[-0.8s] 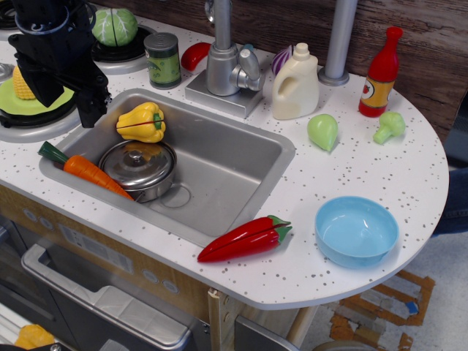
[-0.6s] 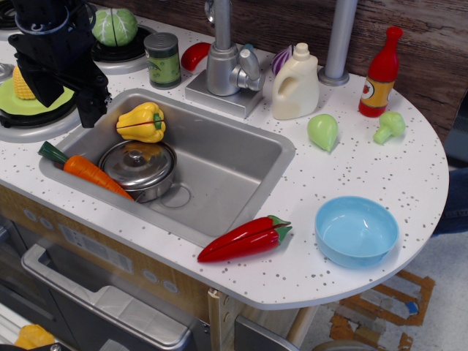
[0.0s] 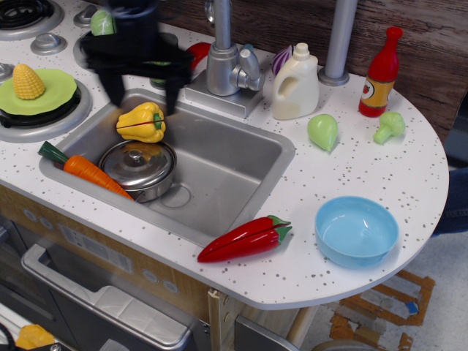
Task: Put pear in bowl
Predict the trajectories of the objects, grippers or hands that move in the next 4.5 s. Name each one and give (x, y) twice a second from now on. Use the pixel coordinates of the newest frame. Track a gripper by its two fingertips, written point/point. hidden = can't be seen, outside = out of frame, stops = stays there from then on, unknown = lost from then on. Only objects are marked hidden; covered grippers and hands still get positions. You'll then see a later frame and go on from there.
light green toy pear: (322, 132) (322, 132) (322, 132) (322, 132) (322, 132) (316, 130) (318, 130) (334, 132) (362, 172) (374, 200)
black robot gripper: (118, 106)/(170, 114) (226, 103)/(279, 104) (281, 111)/(330, 112) (292, 128)/(339, 129) (301, 132)/(346, 132) (295, 137)/(335, 137) (297, 142)/(336, 141) (309, 147)/(355, 144) (334, 189)/(383, 181) (344, 217)/(395, 208)

